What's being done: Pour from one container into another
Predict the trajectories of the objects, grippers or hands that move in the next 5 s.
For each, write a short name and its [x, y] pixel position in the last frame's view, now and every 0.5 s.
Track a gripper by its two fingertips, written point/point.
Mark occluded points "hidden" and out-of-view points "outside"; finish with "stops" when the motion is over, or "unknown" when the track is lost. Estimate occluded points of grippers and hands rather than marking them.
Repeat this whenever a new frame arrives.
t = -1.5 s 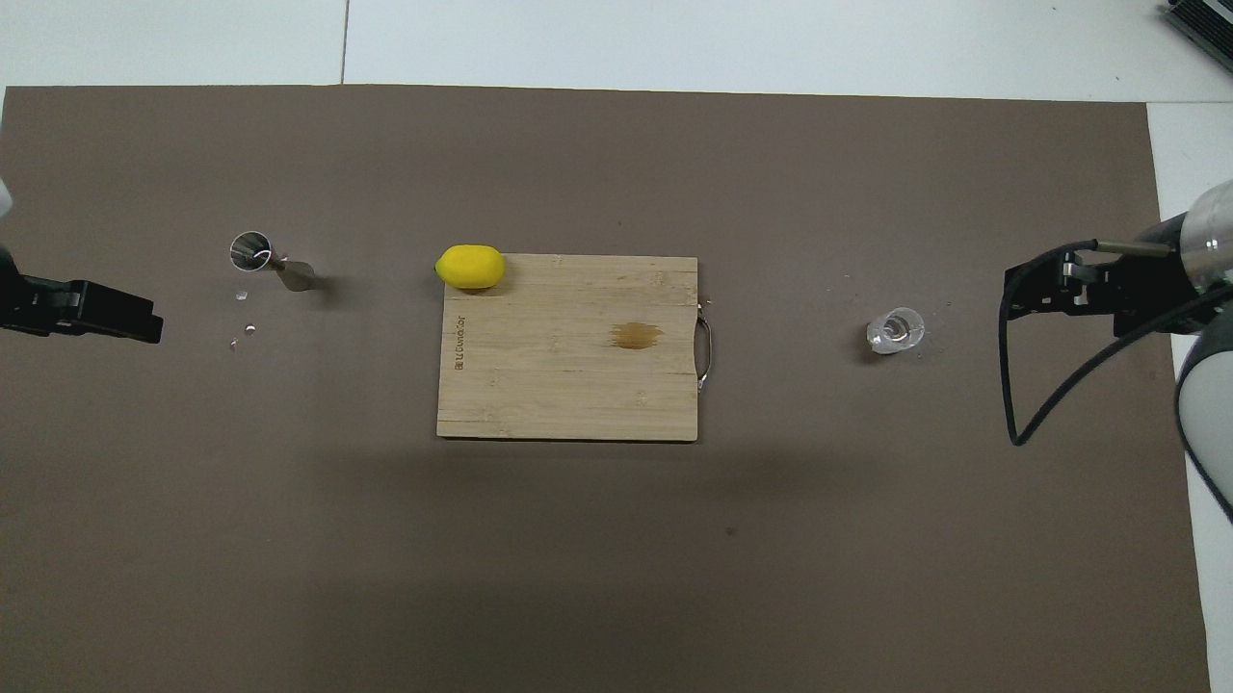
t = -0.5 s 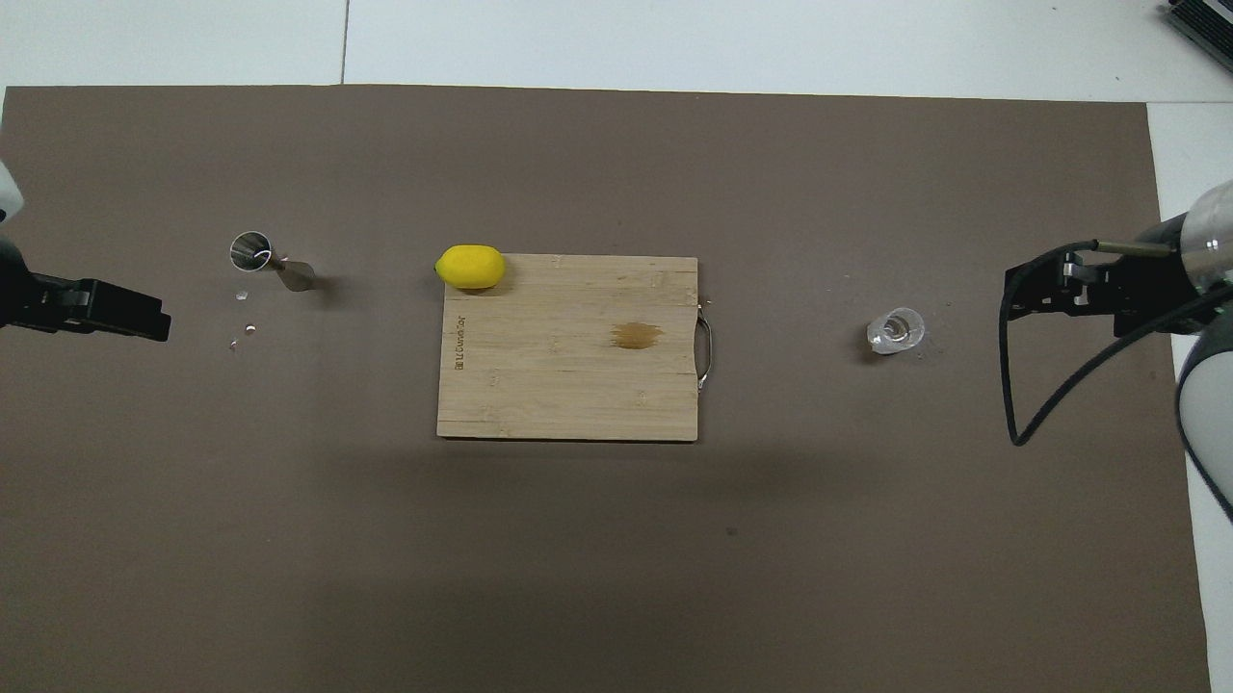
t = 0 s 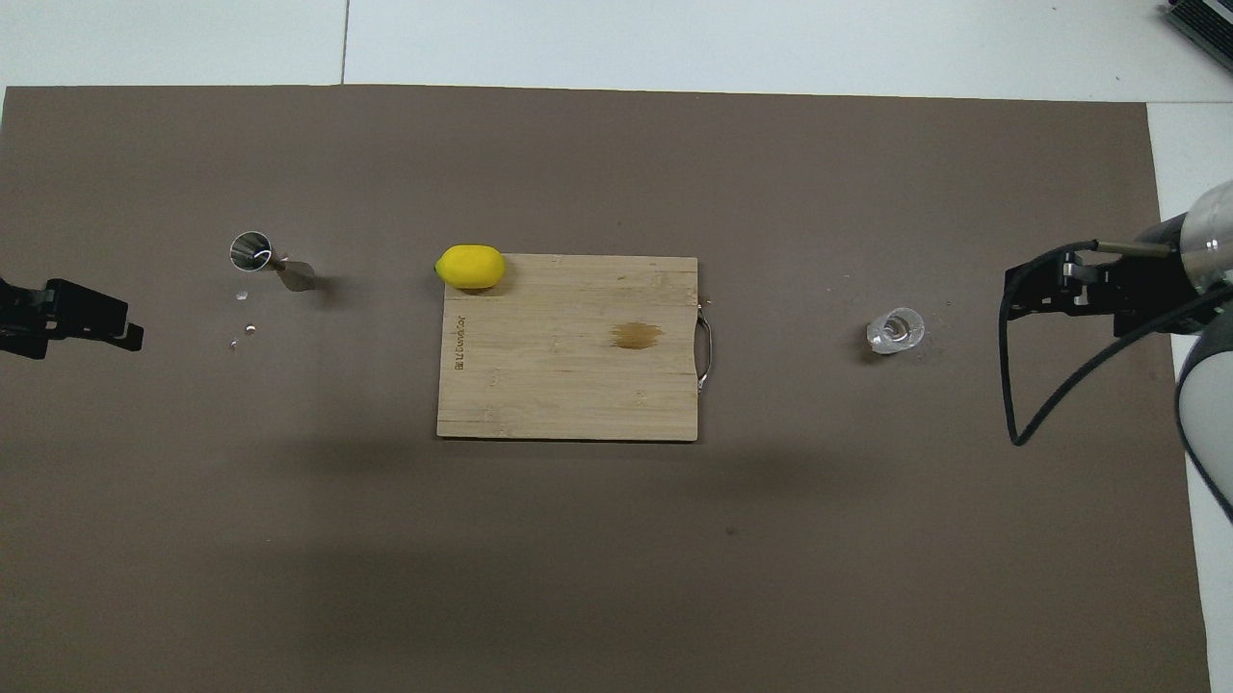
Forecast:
metal jigger: [272, 262] [272, 262] [272, 262] [272, 262] [272, 262] [272, 262] [272, 262] [272, 262] [270, 259] [270, 258] [304, 235]
robot's left gripper: [130, 338]/[38, 346] [156, 322]/[100, 378] [150, 288]/[154, 368] [161, 262]/[194, 325] [202, 233]/[240, 288] [210, 225]/[252, 275] [226, 220]/[268, 269] [231, 221]/[269, 265] [244, 227]/[267, 253] [243, 227]/[266, 254] [266, 201]/[287, 233]

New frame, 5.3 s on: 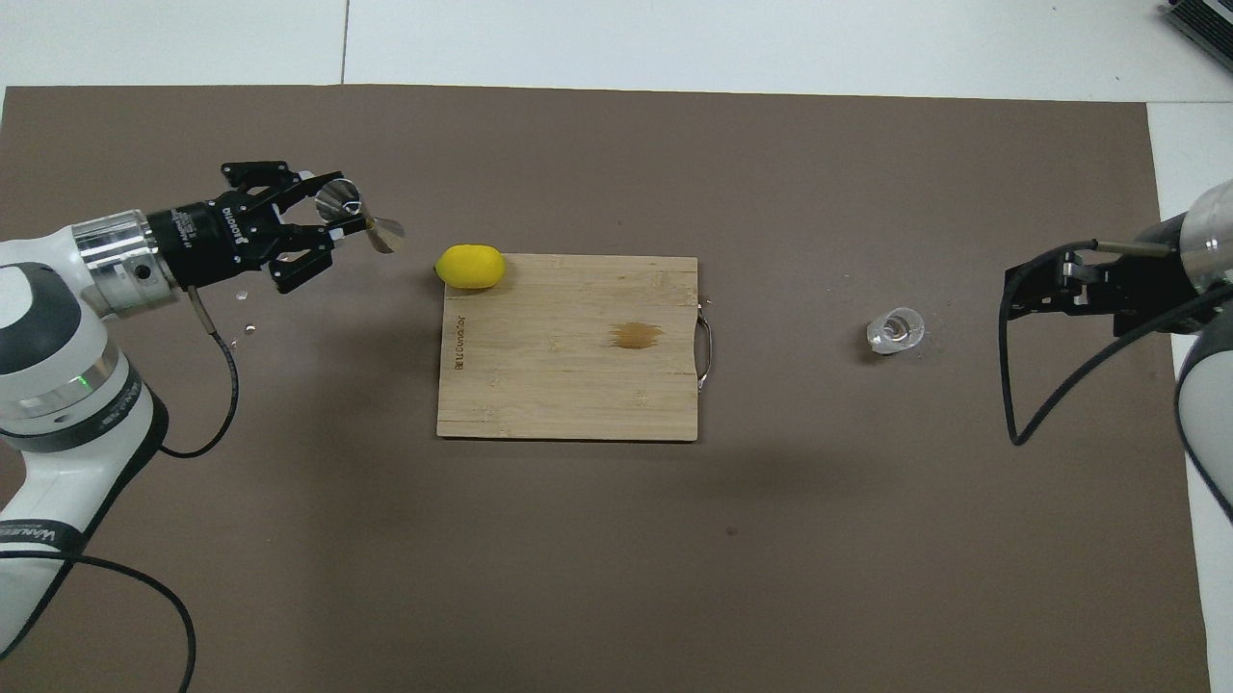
metal jigger: [358, 214] [511, 224] [610, 269] [645, 274] [656, 279] [655, 286] [651, 292] stops
robot's left gripper: [339, 178]/[358, 214] [504, 185]/[524, 222] [616, 243]/[639, 278] [646, 241]/[668, 275] [657, 251]/[679, 284] [654, 255]/[676, 288] [637, 244]/[676, 304] [648, 232]/[685, 303] [509, 165]/[540, 246] [379, 158]/[386, 241] [291, 190]/[255, 265]
robot's right gripper: [1116, 324]/[1011, 308] [1116, 324]/[1011, 308] [1116, 324]/[1011, 308] [1112, 329]/[1007, 308] [1086, 340]/[998, 280] [1022, 322]/[973, 240] [997, 323]/[973, 246] [967, 329]/[948, 260] [961, 340]/[942, 275] [930, 349]/[911, 287] [912, 358]/[893, 296]

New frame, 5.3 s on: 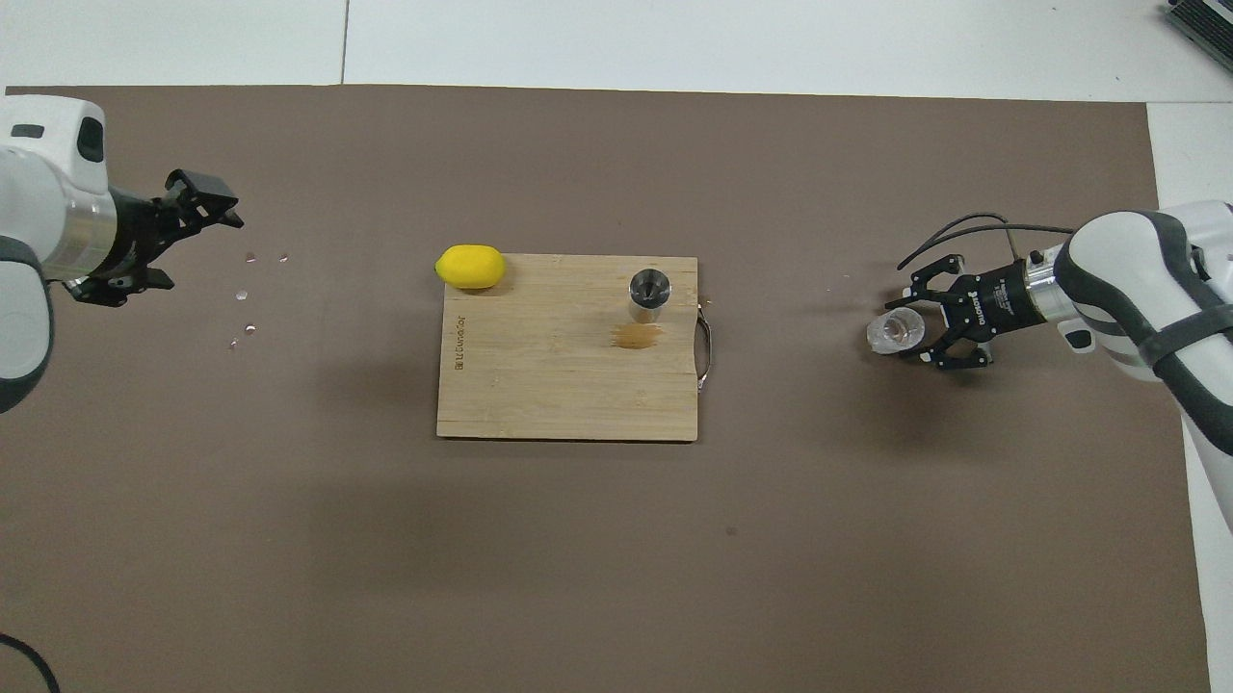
small clear glass: [894, 331] [889, 324] [836, 284] [776, 266] [716, 249] [684, 254] [683, 263] [678, 269] [680, 271] [672, 277] [667, 280]
robot's left gripper: [230, 218]/[167, 275] [205, 292]/[115, 302] [148, 327]/[47, 328] [162, 333]/[60, 332] [144, 344]/[36, 342] stops
robot's right gripper: [902, 354]/[888, 306] [895, 341]/[885, 308] [843, 305]/[836, 270] [780, 276]/[777, 239] [723, 263]/[720, 225] [709, 271]/[701, 234] [709, 278]/[698, 242] [710, 280]/[695, 244] [718, 273]/[702, 238] [718, 268]/[699, 234] [708, 273]/[688, 239]

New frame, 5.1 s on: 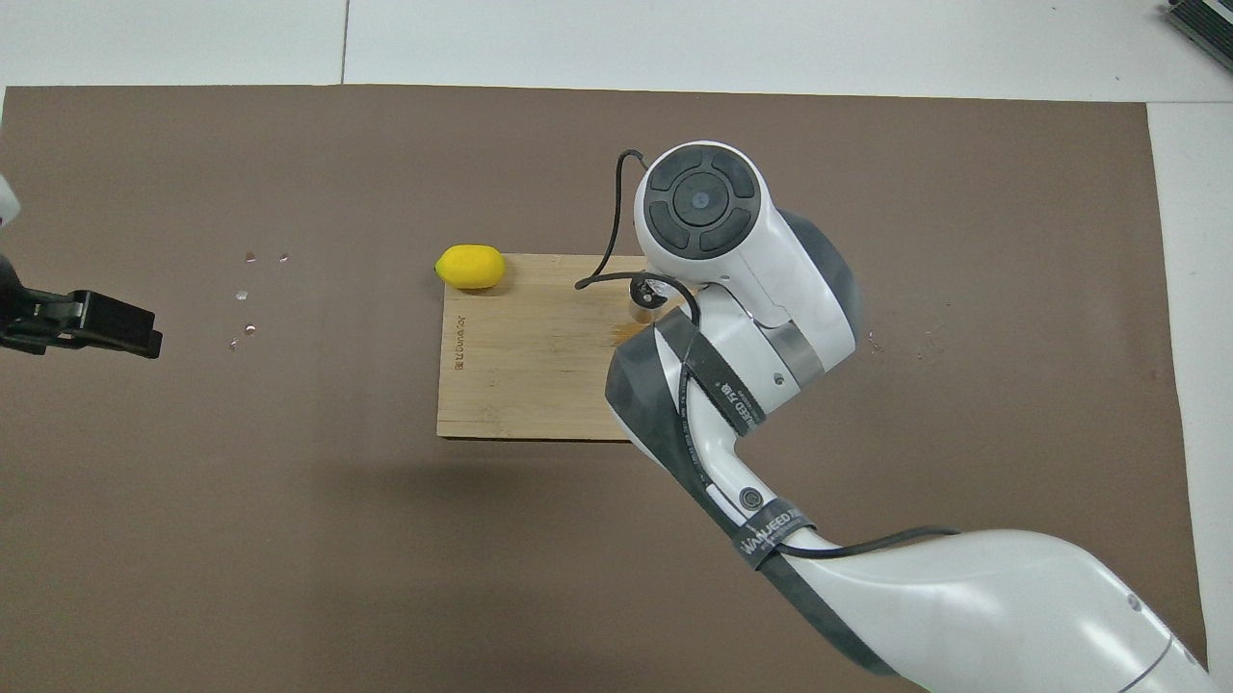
small clear glass: [667, 281] hidden hidden [672, 275] [688, 261] [757, 278] [829, 298] [901, 318] stops
robot's right gripper: [706, 273]/[685, 239] [710, 269]/[689, 236] [712, 271]/[691, 238] [710, 275]/[692, 241] [719, 275]/[705, 238] [782, 269]/[774, 232] [866, 314]/[859, 280] [907, 337]/[901, 304] [942, 347]/[934, 282] [988, 340]/[947, 280] [967, 340]/[895, 313]

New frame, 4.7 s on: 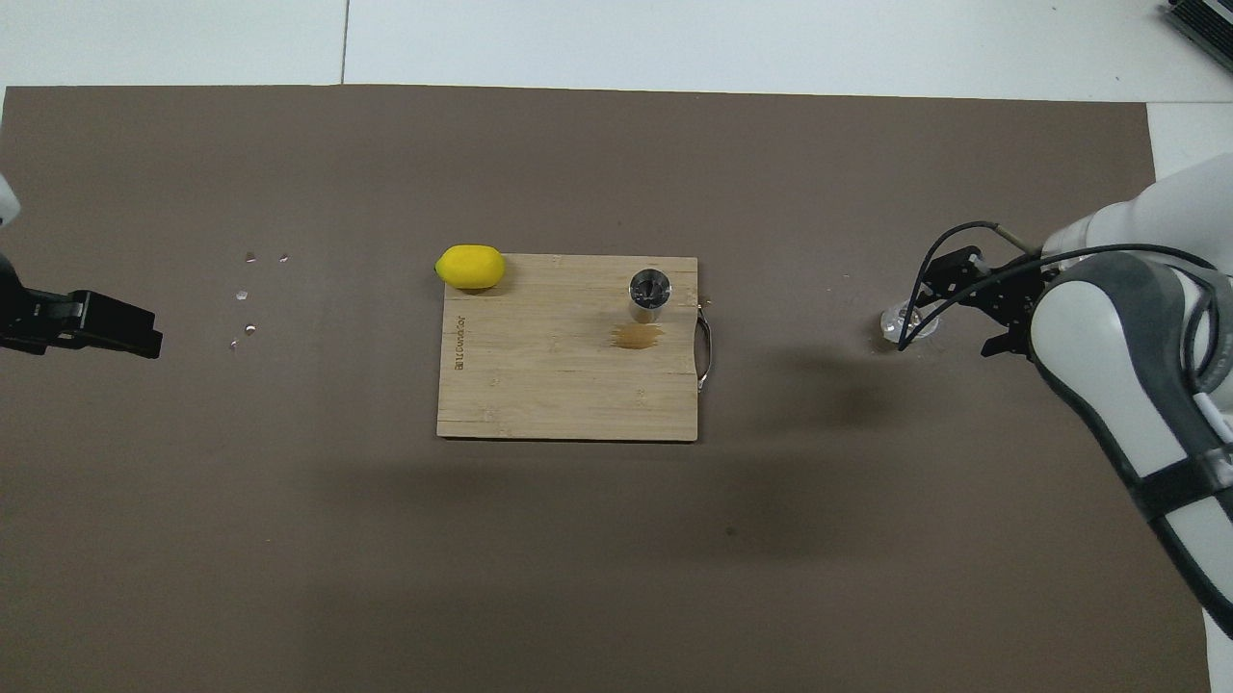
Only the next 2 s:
robot's right gripper: [983, 345]/[922, 301] [975, 334]/[894, 317] [1040, 307]/[942, 291] [1059, 312]/[958, 297] [1067, 313]/[965, 312]

